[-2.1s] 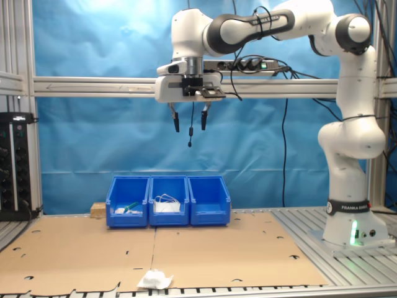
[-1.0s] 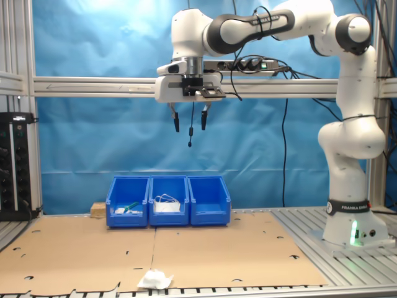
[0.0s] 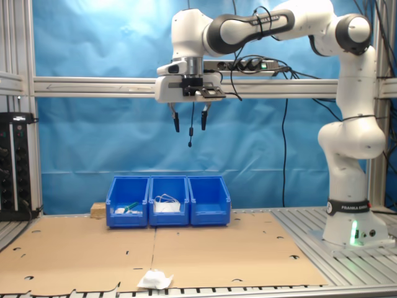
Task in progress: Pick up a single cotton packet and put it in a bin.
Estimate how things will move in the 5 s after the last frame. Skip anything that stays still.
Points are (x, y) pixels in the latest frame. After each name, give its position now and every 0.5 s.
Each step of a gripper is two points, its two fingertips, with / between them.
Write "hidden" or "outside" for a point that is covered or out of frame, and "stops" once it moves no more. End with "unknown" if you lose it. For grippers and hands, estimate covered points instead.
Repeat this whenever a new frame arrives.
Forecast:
robot gripper: (178, 132)/(203, 130) (178, 132)/(203, 130) (178, 132)/(203, 130) (173, 136)/(198, 134) (166, 144)/(192, 140) (158, 163)/(184, 158) (160, 178)/(186, 172) (158, 188)/(184, 182) (148, 211)/(176, 203) (141, 223)/(171, 215) (139, 234)/(171, 226)

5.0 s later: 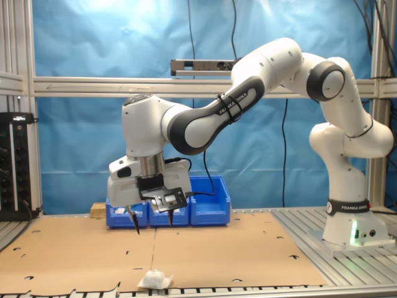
robot gripper: (139, 234)/(171, 226) (137, 256)/(170, 249) (138, 269)/(171, 263) (140, 275)/(173, 269) (141, 279)/(174, 273) (142, 282)/(174, 276) (143, 286)/(175, 280) (143, 286)/(175, 280) (143, 286)/(175, 280) (143, 286)/(175, 280) (146, 285)/(172, 281)

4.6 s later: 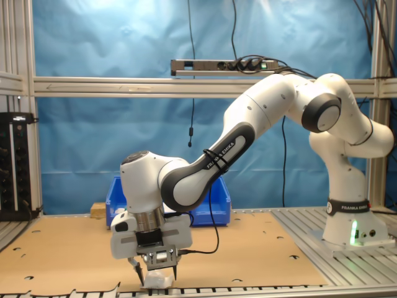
white cotton packet: (157, 280) (160, 280) (160, 280) (159, 280) (158, 276) (158, 247) (167, 216) (183, 194) (198, 173) (205, 162) (207, 159)
robot gripper: (143, 286)/(175, 280) (147, 285)/(171, 281) (152, 281)/(165, 279) (153, 278)/(162, 277) (153, 273)/(162, 273) (153, 243)/(161, 243) (162, 212)/(170, 212) (178, 191)/(185, 191) (194, 170)/(200, 169) (202, 160)/(207, 159) (204, 158)/(209, 157)

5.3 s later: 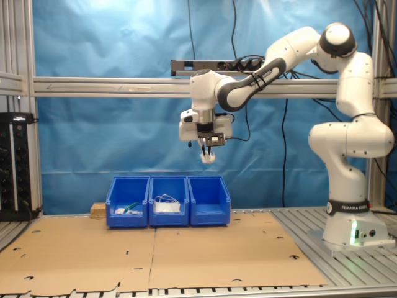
white cotton packet: (208, 158) (207, 161) (205, 161) (203, 175) (202, 190) (200, 204) stops
robot gripper: (205, 156)/(210, 155) (204, 160)/(209, 159) (202, 159)/(207, 158) (198, 160)/(209, 159) (195, 161)/(210, 159) (192, 163)/(212, 159) stops

